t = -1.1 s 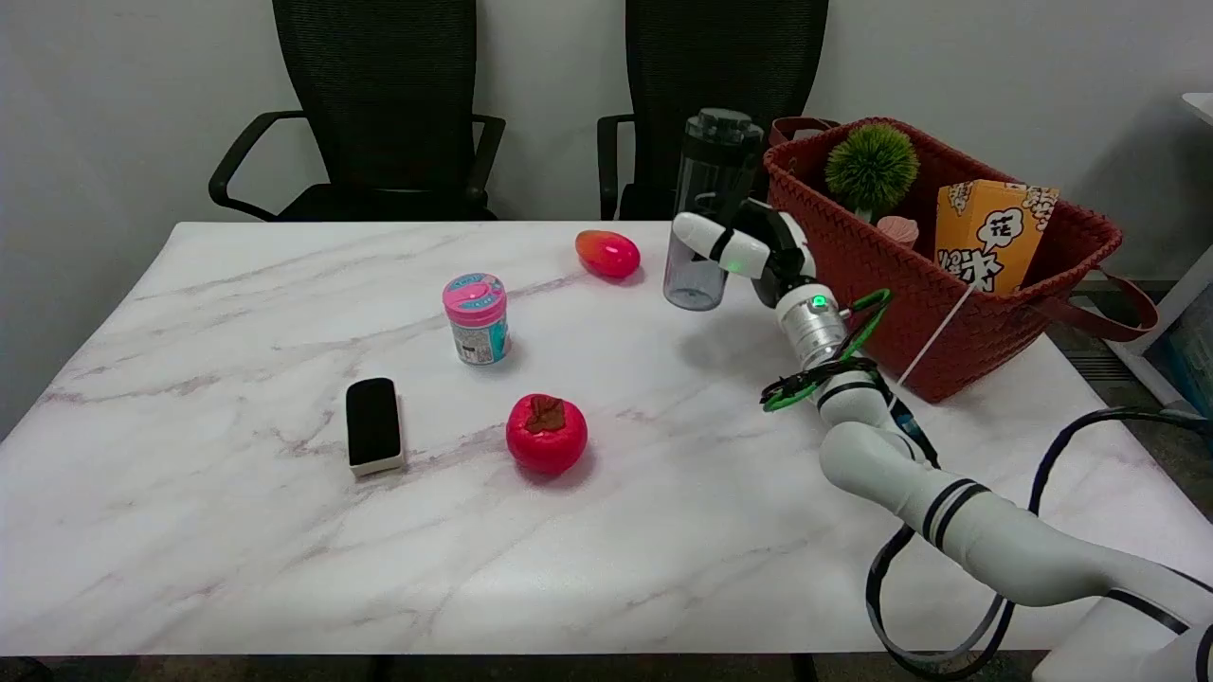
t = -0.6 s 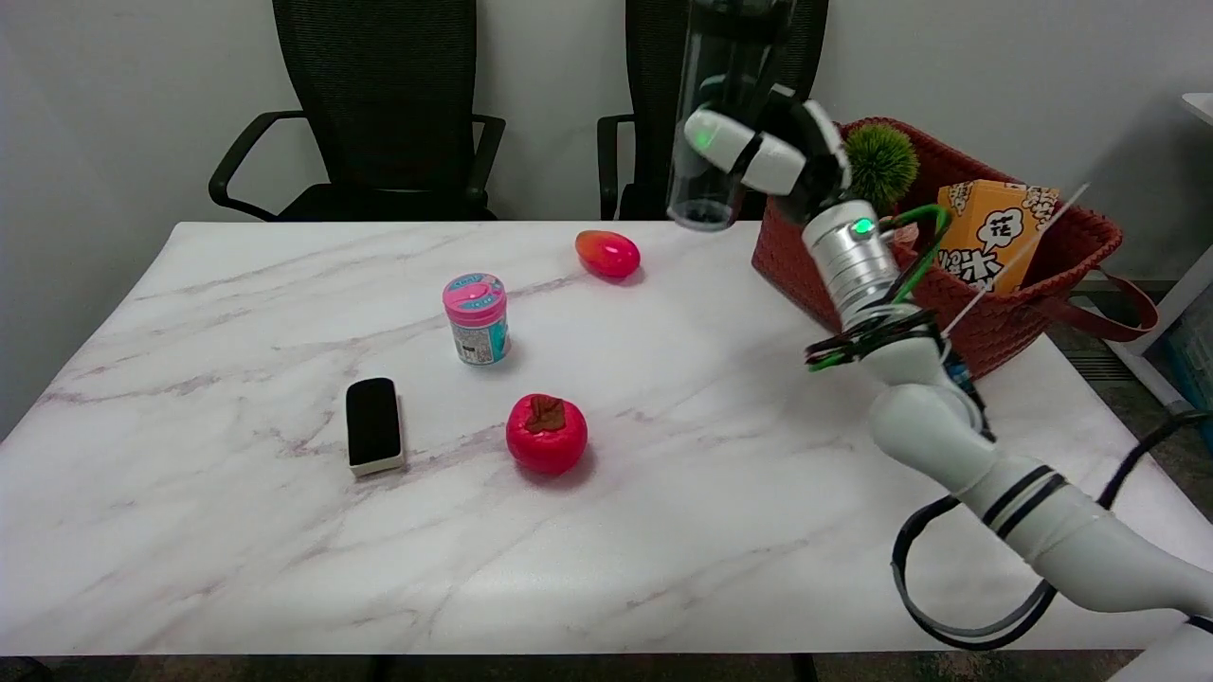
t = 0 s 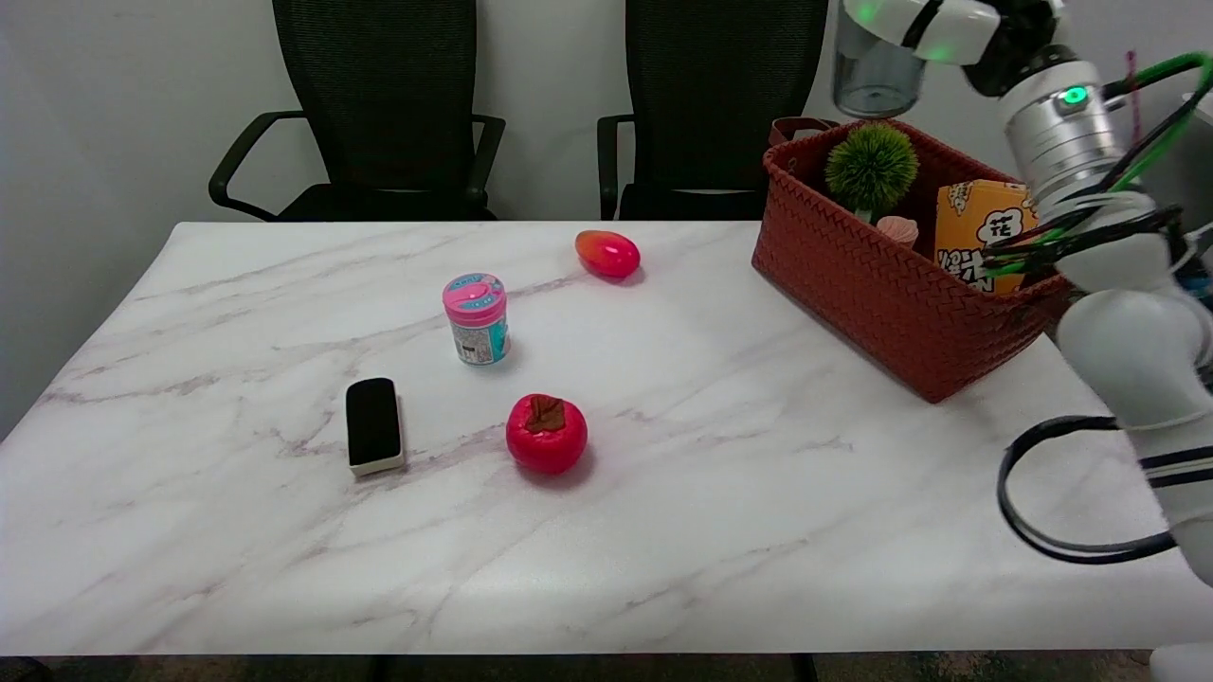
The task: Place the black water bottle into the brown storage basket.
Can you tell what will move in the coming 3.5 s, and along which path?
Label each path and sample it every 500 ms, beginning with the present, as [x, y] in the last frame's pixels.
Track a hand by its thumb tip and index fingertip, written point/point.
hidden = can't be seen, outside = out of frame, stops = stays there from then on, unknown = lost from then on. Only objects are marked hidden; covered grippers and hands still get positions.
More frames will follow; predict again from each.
black translucent water bottle: [885, 2] [936, 45] [929, 71] [861, 78] [850, 95] [851, 116] [856, 146] [860, 181]
five-fingered robot hand: [855, 6]/[887, 0] [894, 91]/[922, 26] [889, 111]/[905, 48] [826, 116]/[840, 66] [817, 132]/[831, 83] [819, 150]/[830, 100] [827, 153]/[835, 92] [837, 145]/[844, 70]

